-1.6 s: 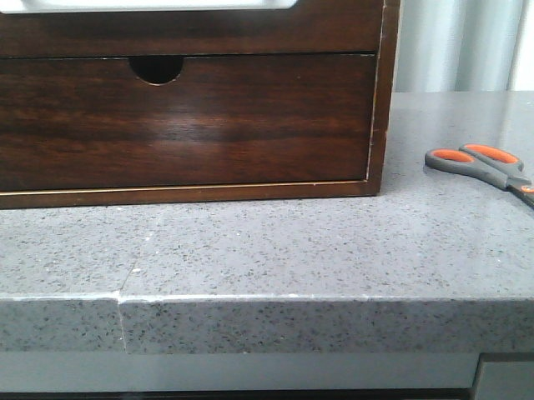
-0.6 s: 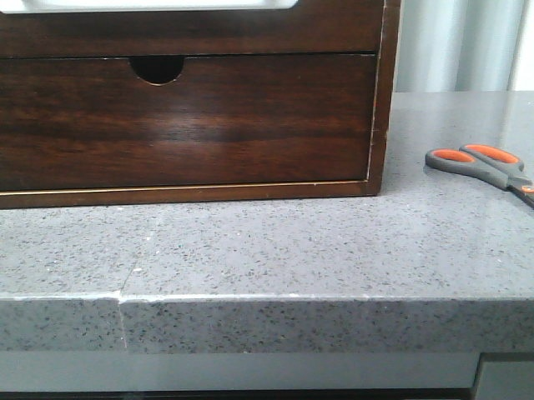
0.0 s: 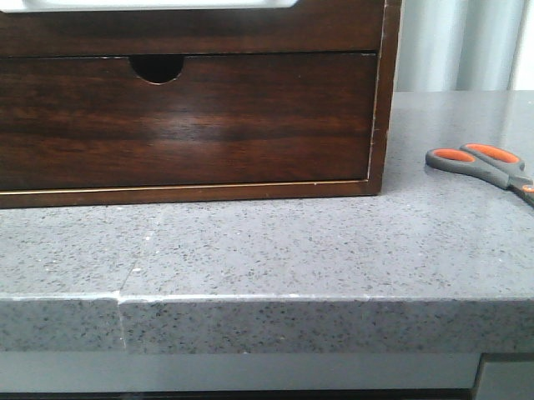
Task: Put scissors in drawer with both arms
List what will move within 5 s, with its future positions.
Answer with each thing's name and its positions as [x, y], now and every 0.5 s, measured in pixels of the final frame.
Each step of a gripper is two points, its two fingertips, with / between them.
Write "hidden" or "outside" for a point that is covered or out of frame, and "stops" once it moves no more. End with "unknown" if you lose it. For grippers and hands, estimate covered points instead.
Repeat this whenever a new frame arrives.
grey and orange scissors: [492, 169] [492, 169] [493, 169] [498, 169] [499, 169] [505, 169] [509, 169] [503, 169] [498, 169] [505, 169] [515, 169]
wooden drawer with white handle: [171, 18] [171, 18] [172, 18] [177, 17] [179, 17] [187, 17] [194, 16] [189, 15] [184, 17] [195, 19] [210, 18]
left gripper: outside outside outside outside [102, 31]/[91, 0] [114, 13]/[109, 0] [121, 3]/[119, 0] outside outside outside outside

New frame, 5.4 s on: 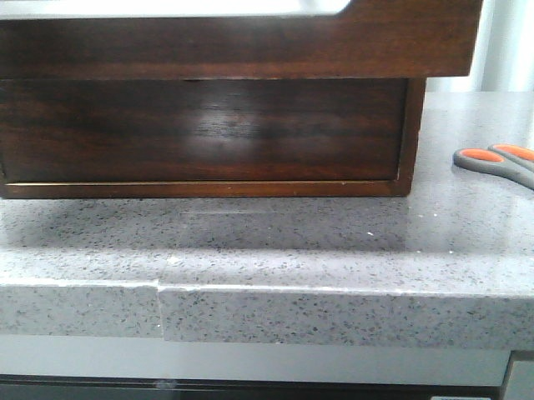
grey and orange scissors: [517, 169] [526, 168] [527, 168] [528, 168] [528, 168] [528, 168] [529, 157] [530, 137] hidden hidden hidden
wooden drawer with white handle: [212, 32] [224, 31] stops
right gripper: outside outside outside outside [532, 148]/[532, 133] [526, 172]/[532, 153] [526, 173]/[532, 156] [532, 150]/[532, 137] outside outside outside

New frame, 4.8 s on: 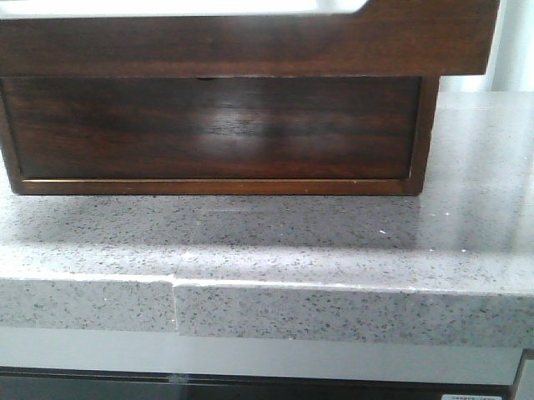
wooden drawer with white handle: [224, 30] [227, 30] [227, 30] [227, 31] [227, 31] [226, 32] [225, 32] [235, 33] [253, 31] [265, 30] [261, 31]

